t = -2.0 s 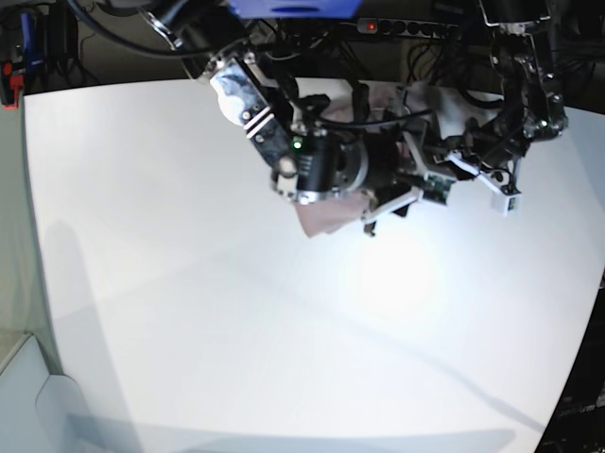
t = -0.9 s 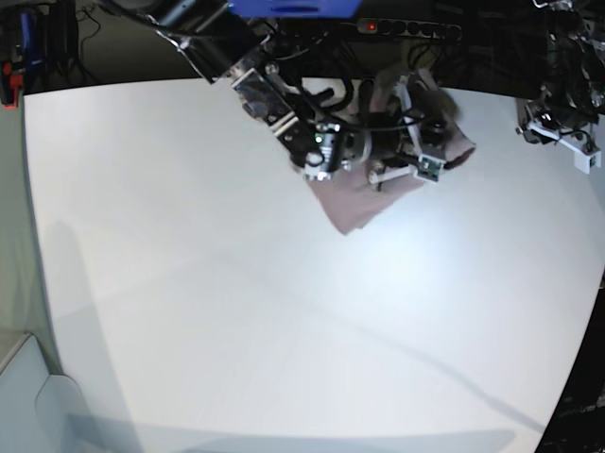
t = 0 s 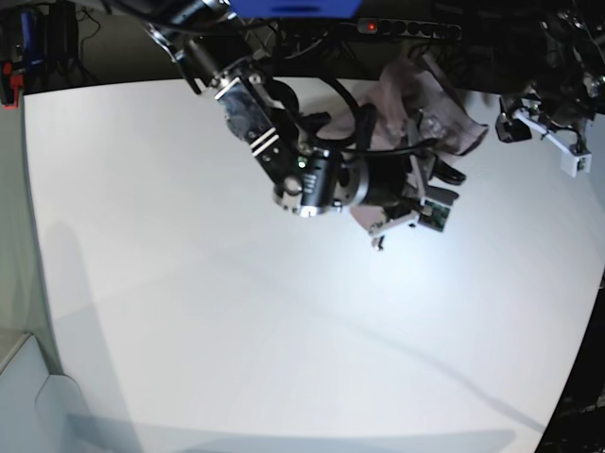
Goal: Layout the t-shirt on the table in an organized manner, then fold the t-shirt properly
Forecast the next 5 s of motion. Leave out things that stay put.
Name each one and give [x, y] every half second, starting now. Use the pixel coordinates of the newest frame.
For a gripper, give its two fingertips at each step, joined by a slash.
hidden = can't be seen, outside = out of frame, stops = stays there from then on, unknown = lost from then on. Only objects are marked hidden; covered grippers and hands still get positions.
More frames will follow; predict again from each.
mauve t-shirt: [402, 143] [402, 143] [402, 143] [402, 143] [402, 143] [397, 143] [376, 168] [311, 186] [257, 200] [246, 203] [243, 210]
robot's left gripper: [539, 130]/[502, 135] [555, 103]/[508, 106] [486, 109]/[447, 119] [477, 112]/[442, 126] [461, 130]/[426, 144] [444, 135]/[428, 142] [427, 172]/[421, 173] [330, 244]/[326, 236] [246, 241]/[246, 233] [226, 243]/[227, 234] [225, 270]/[232, 233]
robot's right gripper: [461, 177]/[455, 192] [416, 164]/[410, 178] [392, 160]/[385, 173] [387, 158]/[380, 171] [386, 158]/[380, 171] [375, 174]/[368, 186] [285, 235]/[274, 244] [186, 227]/[174, 232] [118, 204]/[106, 207] [114, 198]/[102, 200] [115, 197]/[103, 200]

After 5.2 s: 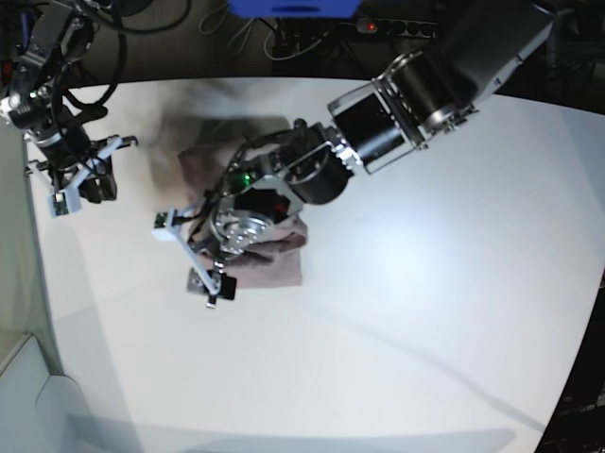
robot's left gripper: [208, 281]/[216, 238] [222, 317]/[228, 273] [221, 323]/[227, 280] [247, 321]/[253, 277] [273, 350]/[262, 300] [416, 360]/[383, 321] [527, 277]/[488, 247] [526, 265]/[487, 234] [528, 260]/[489, 230] [538, 252]/[498, 224] [544, 226]/[500, 202]
robot's right gripper: [115, 197]/[103, 200] [115, 197]/[103, 200] [116, 198]/[104, 200] [117, 192]/[105, 194] [123, 191]/[111, 193] [202, 193]/[189, 199] [272, 170]/[261, 177] [276, 177]/[265, 184] [244, 183]/[234, 189] [240, 182]/[230, 187] [167, 200]/[156, 204]

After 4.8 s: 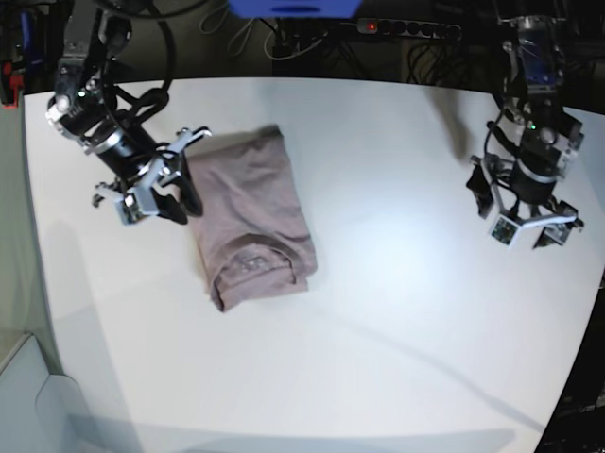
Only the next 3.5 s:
robot's left gripper: [531, 244]/[489, 216] [558, 200]/[512, 181] [552, 181]/[507, 162] [486, 119]/[486, 119] [452, 64]/[451, 64] [411, 9]/[411, 9] [411, 9]/[411, 9] [396, 31]/[396, 31]
robot's right gripper: [203, 210]/[191, 217] [175, 179]/[165, 182] [182, 160]/[172, 163] [98, 89]/[89, 89] [117, 11]/[117, 11] [197, 5]/[197, 5] [231, 32]/[231, 32] [169, 25]/[168, 25]

